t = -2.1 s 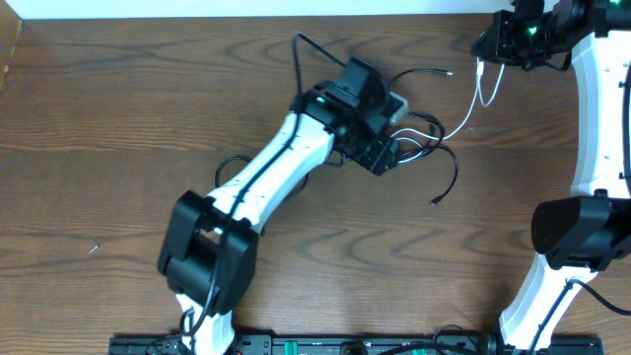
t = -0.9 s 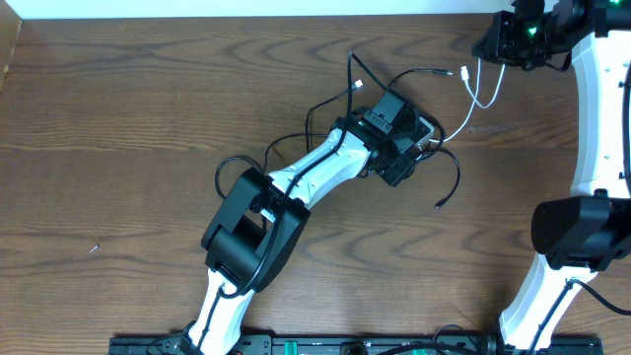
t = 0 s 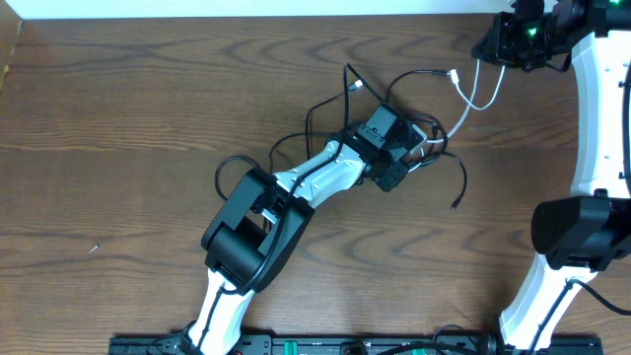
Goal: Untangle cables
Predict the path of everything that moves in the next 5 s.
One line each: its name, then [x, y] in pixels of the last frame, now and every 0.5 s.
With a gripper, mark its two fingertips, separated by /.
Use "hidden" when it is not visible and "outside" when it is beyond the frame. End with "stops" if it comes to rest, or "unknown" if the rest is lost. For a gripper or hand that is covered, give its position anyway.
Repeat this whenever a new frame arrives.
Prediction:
white cable: [448, 120] [442, 125] [438, 132] [437, 133] [438, 133] [437, 124] [436, 102] [415, 92] [400, 95] [377, 94] [349, 91]
coiled black cable: [420, 136] [415, 136] [411, 137] [410, 137] [410, 137] [406, 133] [397, 124] [380, 111] [378, 121] [369, 122] [352, 112]
long black cable: [281, 161] [281, 161] [281, 161] [281, 161] [281, 161] [280, 162] [278, 163] [275, 165] [274, 167] [270, 170] [263, 173]
robot's left gripper: [396, 170]/[398, 171] [374, 118]/[376, 119] [366, 103]/[379, 110] [383, 125]/[408, 140] [389, 132]/[411, 148] [395, 138]/[396, 139] [387, 72]/[389, 73] [338, 3]/[340, 4] [371, 47]/[373, 48] [357, 41]/[360, 42] [313, 24]/[315, 25]
robot's right gripper: [472, 52]/[472, 52] [479, 55]/[479, 55] [470, 76]/[470, 76] [470, 76]/[470, 76] [470, 76]/[470, 76] [471, 76]/[471, 76] [470, 77]/[470, 77] [459, 107]/[459, 107] [440, 104]/[478, 115] [442, 77]/[479, 87] [409, 90]/[444, 94]

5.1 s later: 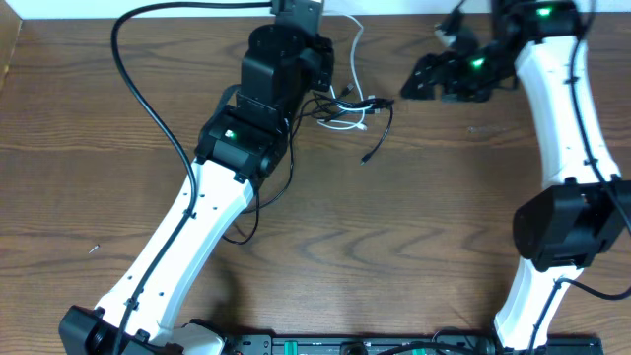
white cable: [345, 91] [329, 85] [319, 87] [315, 91] [317, 88] [317, 91] [322, 92] [322, 91] [312, 80] [288, 55] [263, 42]
coiled black cable: [350, 110] [338, 104] [325, 107] [320, 117] [320, 123] [325, 120] [332, 116] [334, 115] [346, 126] [358, 137] [374, 142]
robot's left gripper: [309, 23]/[311, 24] [291, 21]/[294, 21] [286, 20]/[288, 20] [286, 20]/[288, 20] [291, 3]/[293, 3] [305, 22]/[308, 22] [315, 24]/[317, 24] [305, 14]/[307, 14] outside outside outside
robot's right gripper: [399, 95]/[434, 98] [353, 97]/[388, 97] [333, 89]/[359, 94] [337, 114]/[348, 117] [341, 136]/[345, 137] [371, 111]/[391, 104] [361, 128]/[376, 104] [347, 130]/[351, 118] [354, 116]/[354, 115] [378, 141]/[378, 141] [395, 155]/[396, 155]

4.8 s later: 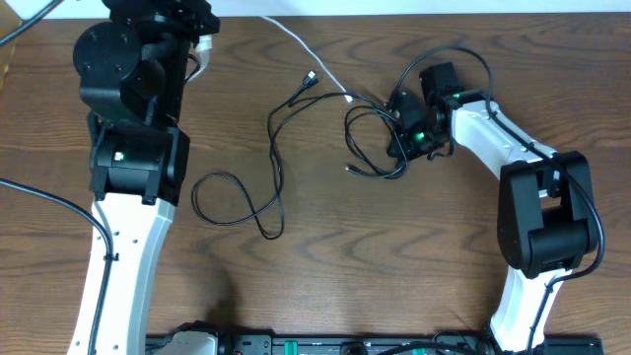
white cable: [262, 37] [265, 49] [260, 58] [263, 62] [274, 63] [276, 67] [265, 77] [273, 80] [295, 103] [297, 116] [282, 120]
coiled black cable: [373, 140] [376, 144] [375, 145] [374, 148] [374, 155] [374, 162] [374, 166] stops
long black cable: [260, 171] [263, 172] [266, 173] [269, 174] [271, 176] stops
robot's left gripper: outside outside outside outside outside outside outside outside [269, 2]/[271, 2] [285, 34]/[286, 34] [286, 26]/[287, 25]
robot's right gripper: [390, 153]/[391, 152] [393, 158]/[407, 153] [383, 162]/[415, 151] [372, 109]/[403, 93] [346, 115]/[366, 108] [343, 128]/[362, 122] [341, 135]/[363, 128] [365, 88]/[402, 76] [354, 77]/[382, 52] [343, 77]/[361, 48] [310, 76]/[325, 44]

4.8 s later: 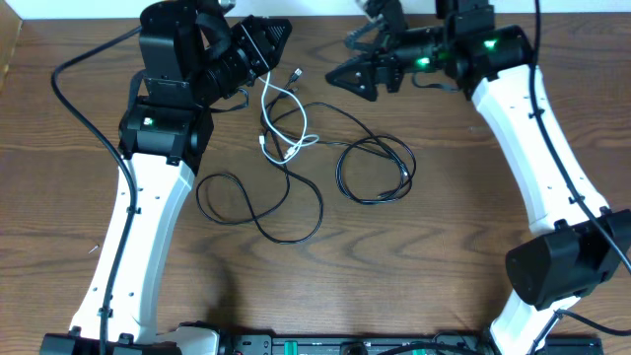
white cable: [282, 120] [282, 120] [277, 121] [276, 121] [274, 120] [276, 120] [274, 118] [279, 103] [366, 86] [453, 69] [516, 57]
robot's left gripper: [285, 26]/[287, 25] [282, 25]/[283, 23] [276, 24]/[276, 23] [246, 30]/[247, 28] [240, 29]/[241, 27] [237, 29]/[237, 27] [247, 30]/[248, 28] [247, 33]/[249, 25] [237, 40]/[260, 19] [234, 47]/[264, 28] [239, 66]/[270, 50]
robot's right gripper: [327, 77]/[343, 46] [284, 74]/[296, 48] [264, 83]/[277, 67] [277, 80]/[290, 61] [241, 92]/[253, 73] [237, 87]/[244, 76] [244, 88]/[251, 82] [257, 66]/[257, 66] outside outside [629, 0]/[629, 0]

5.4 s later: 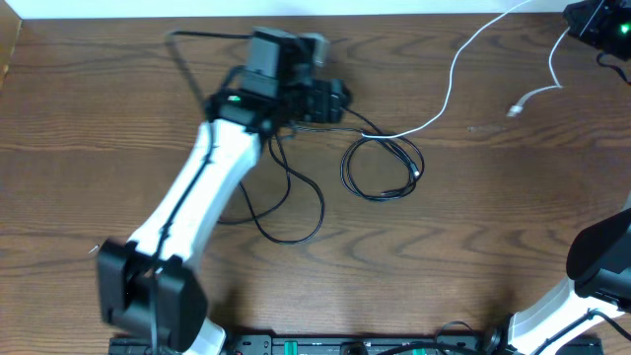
white cable: [489, 65] [513, 61] [516, 53] [514, 40] [541, 53] [577, 73] [608, 69] [620, 93] [594, 73] [589, 65] [590, 65]
robot's left gripper: [320, 95]/[353, 99] [370, 115]/[401, 131] [385, 122]/[400, 133] [374, 110]/[375, 111] [409, 24]/[416, 28] [394, 77]/[434, 96] [342, 77]/[386, 90] [335, 88]/[378, 101] [334, 92]/[377, 104] [325, 95]/[369, 105] [276, 73]/[325, 79]
robot's right gripper: [570, 8]/[570, 8] [581, 27]/[581, 27] [578, 32]/[578, 32] [577, 34]/[577, 34] [577, 36]/[577, 36] [600, 34]/[600, 34] outside outside [591, 19]/outside [585, 33]/outside [608, 20]/outside

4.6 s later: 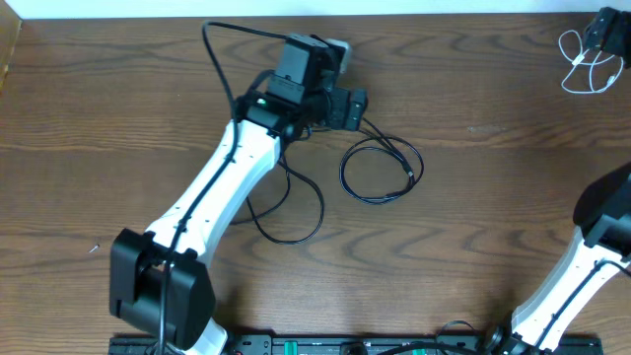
white cable: [590, 65] [590, 65] [590, 65] [590, 65] hidden hidden hidden hidden hidden [589, 49] [589, 49]
long black cable: [275, 175] [275, 175] [275, 175] [275, 175] [275, 175] [275, 175] [275, 175] [275, 175] [272, 175] [277, 144] [274, 125]
robot's left gripper: [319, 92]/[363, 101] [266, 75]/[316, 81] [257, 119]/[307, 125] [264, 135]/[310, 141] [285, 129]/[326, 128] [258, 145]/[300, 140] [266, 161]/[298, 155] [270, 163]/[296, 159] [279, 160]/[285, 159] [277, 114]/[278, 114] [262, 75]/[264, 75]
robot's right gripper: [592, 28]/outside [606, 21]/outside [529, 30]/[576, 38] [477, 50]/[522, 53] [454, 78]/[495, 80] [436, 78]/[477, 77] [434, 77]/[475, 76] [434, 77]/[475, 76] [434, 77]/[475, 77] [422, 75]/[463, 71] [377, 79]/[417, 67]

